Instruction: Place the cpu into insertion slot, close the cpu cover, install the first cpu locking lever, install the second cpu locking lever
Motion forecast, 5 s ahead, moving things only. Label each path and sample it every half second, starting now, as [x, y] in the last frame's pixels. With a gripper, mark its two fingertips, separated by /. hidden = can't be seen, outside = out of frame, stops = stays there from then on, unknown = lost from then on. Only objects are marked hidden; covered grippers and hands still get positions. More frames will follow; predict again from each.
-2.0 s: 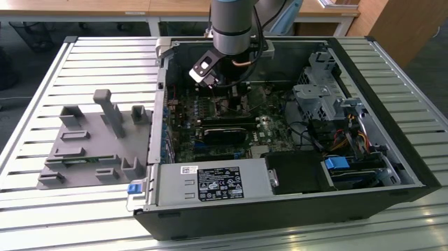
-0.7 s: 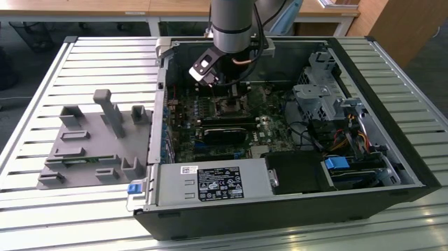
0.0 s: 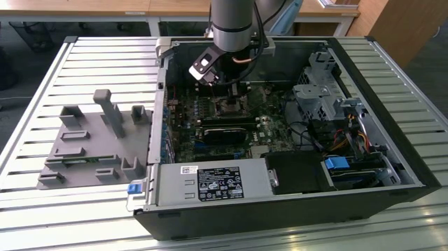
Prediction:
gripper: [231, 108]/[231, 108] [231, 107]/[231, 107] [231, 106]/[231, 106] [231, 105]/[231, 105] [231, 103]/[231, 103] [232, 101]/[232, 101] [232, 98]/[232, 98] [232, 100]/[232, 100] [234, 101]/[233, 101] [239, 101]/[239, 101] [241, 99]/[240, 99]

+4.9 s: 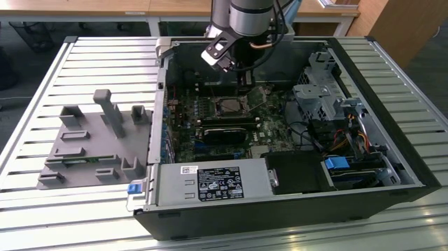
gripper: [240, 100]/[240, 100] [242, 98]/[242, 98] [243, 95]/[243, 95] [246, 95]/[246, 95] [251, 94]/[251, 94] [254, 94]/[254, 94] [258, 94]/[258, 94] [261, 94]/[261, 94] [262, 94]/[262, 94] [265, 94]/[265, 94] [267, 94]/[267, 94]

